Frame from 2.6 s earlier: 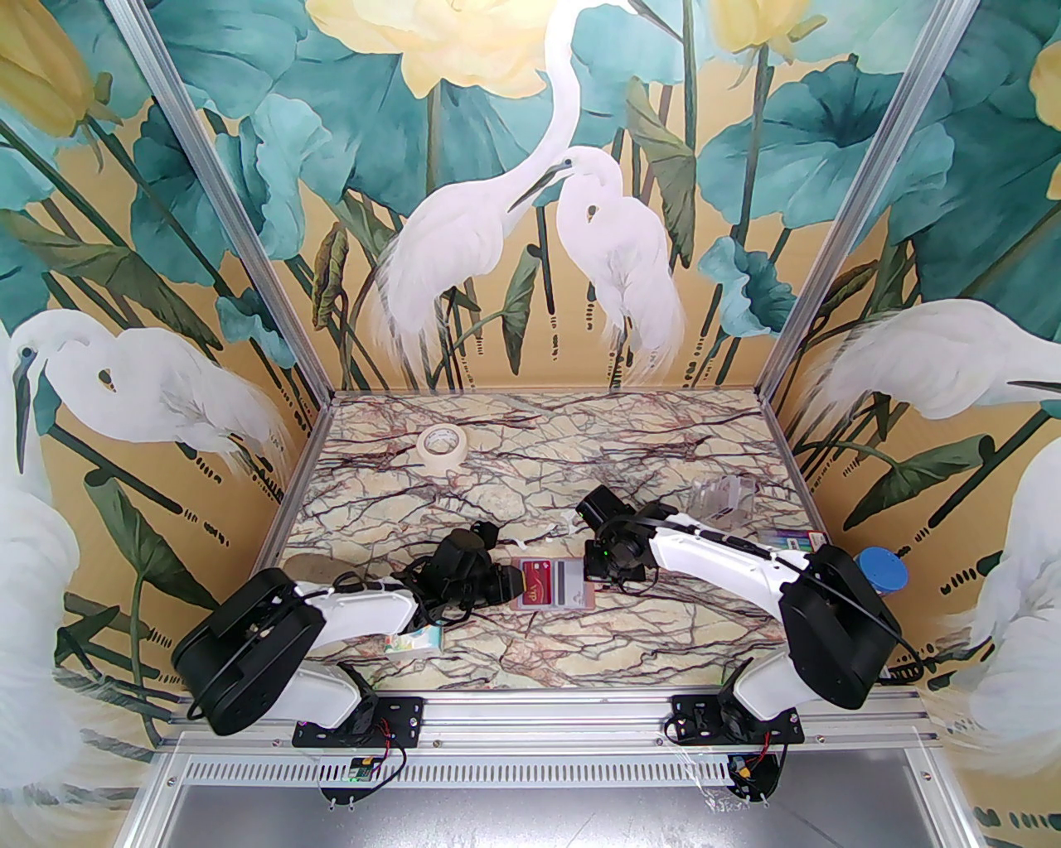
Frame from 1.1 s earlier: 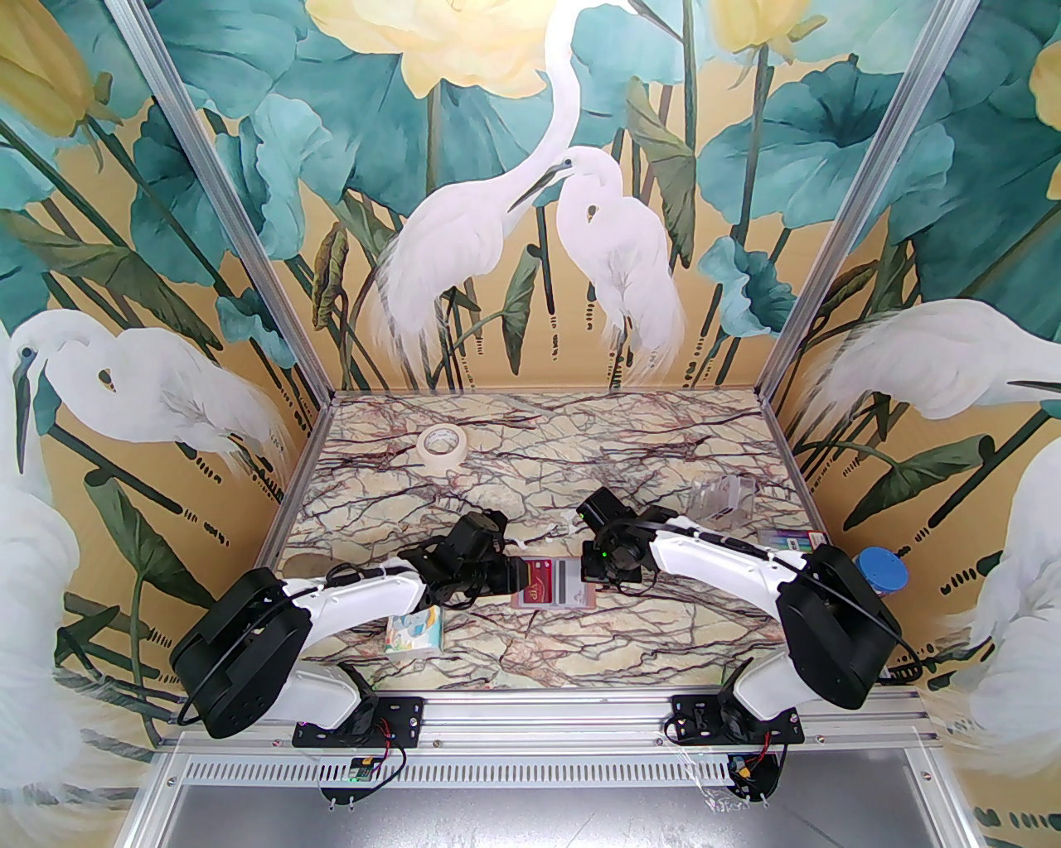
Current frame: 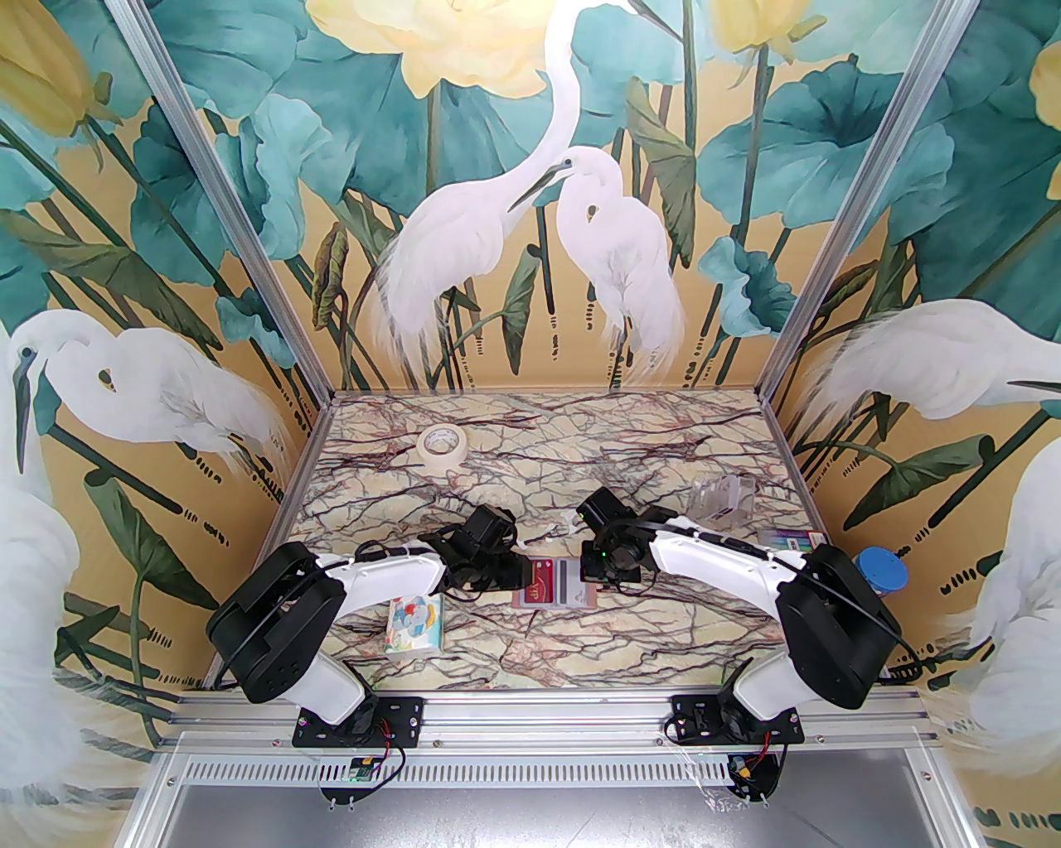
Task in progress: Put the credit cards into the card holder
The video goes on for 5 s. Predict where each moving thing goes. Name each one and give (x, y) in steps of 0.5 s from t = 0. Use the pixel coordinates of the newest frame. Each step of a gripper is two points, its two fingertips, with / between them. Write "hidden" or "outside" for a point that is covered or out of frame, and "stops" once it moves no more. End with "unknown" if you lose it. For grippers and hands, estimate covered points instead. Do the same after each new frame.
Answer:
pink card holder: (554, 585) (570, 585) (577, 583) (581, 581) stops
left gripper: (530, 573)/(530, 581) (541, 571)/(541, 580) (554, 567)/(554, 576) (568, 565)/(568, 573) (581, 565)/(581, 573) (586, 566)/(586, 574) (584, 570)/(584, 577) (584, 570)/(584, 577) (583, 570)/(583, 578) (572, 578)/(572, 585) (572, 580)/(572, 586)
right gripper: (584, 576)/(584, 570) (584, 576)/(584, 570) (583, 577)/(583, 571) (585, 578)/(585, 571) (601, 574)/(601, 568) (608, 574)/(608, 568) (607, 576)/(607, 569) (601, 578)/(601, 571) stops

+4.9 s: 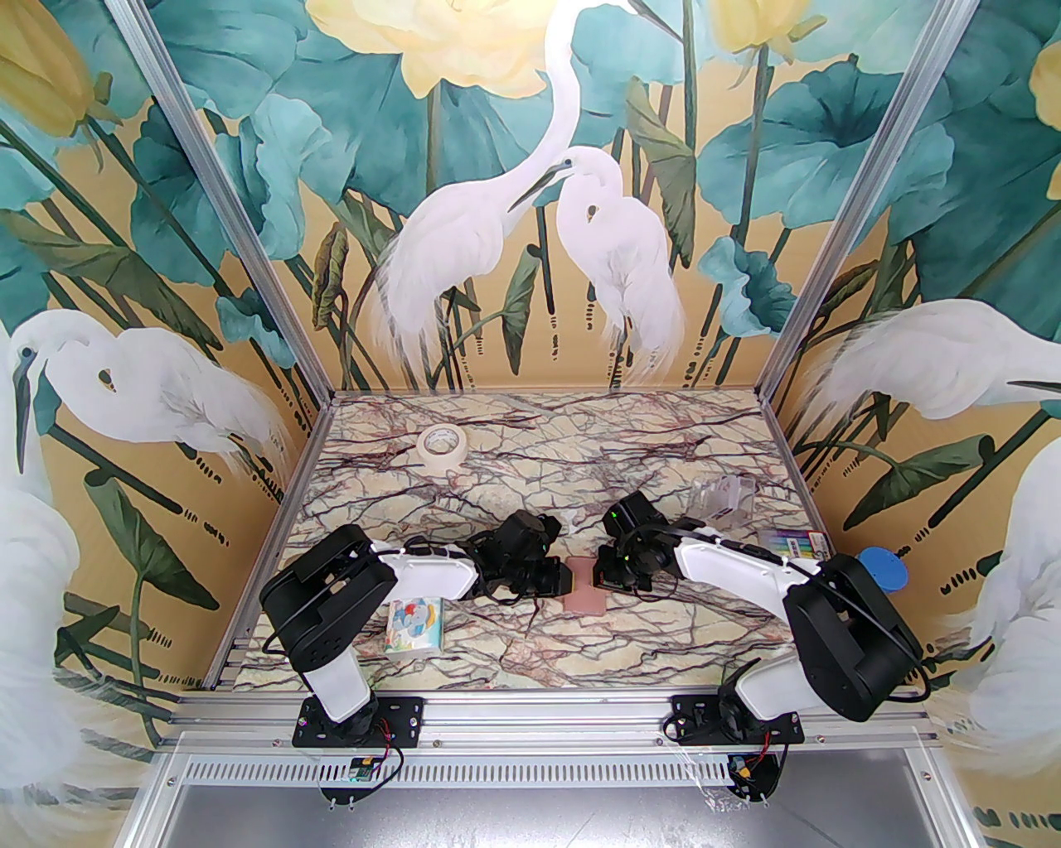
left gripper: (572, 580)/(572, 586) (574, 580)/(574, 586) (574, 580)/(574, 586) (574, 580)/(574, 586) (574, 580)/(574, 586) (574, 580)/(574, 586) (574, 580)/(574, 586) (574, 580)/(574, 586) (575, 578)/(575, 586) (551, 549)/(551, 566) (441, 517)/(467, 533)
right gripper: (594, 580)/(594, 573) (595, 580)/(595, 573) (595, 580)/(595, 573) (594, 579)/(594, 573) (592, 579)/(592, 572) (591, 578)/(591, 572) (589, 578)/(589, 571) (587, 577)/(587, 570) (580, 575)/(580, 568) (592, 551)/(592, 536) (628, 527)/(643, 505)

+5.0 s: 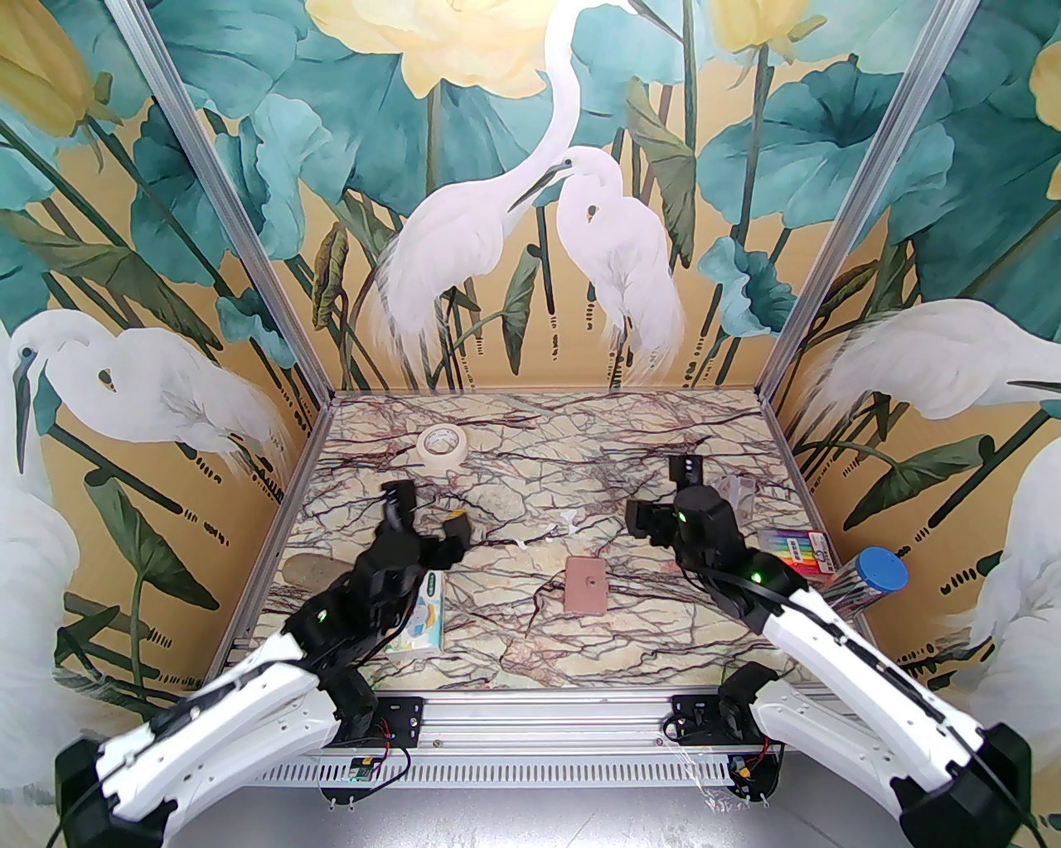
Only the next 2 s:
left gripper: (441, 517)/(467, 533) (338, 535)/(409, 518) (345, 519)/(409, 507) (357, 482)/(415, 479) (353, 490)/(416, 485)
right gripper: (628, 527)/(643, 505) (681, 507)/(743, 507) (694, 493)/(758, 507) (688, 483)/(749, 492) (683, 482)/(753, 492)

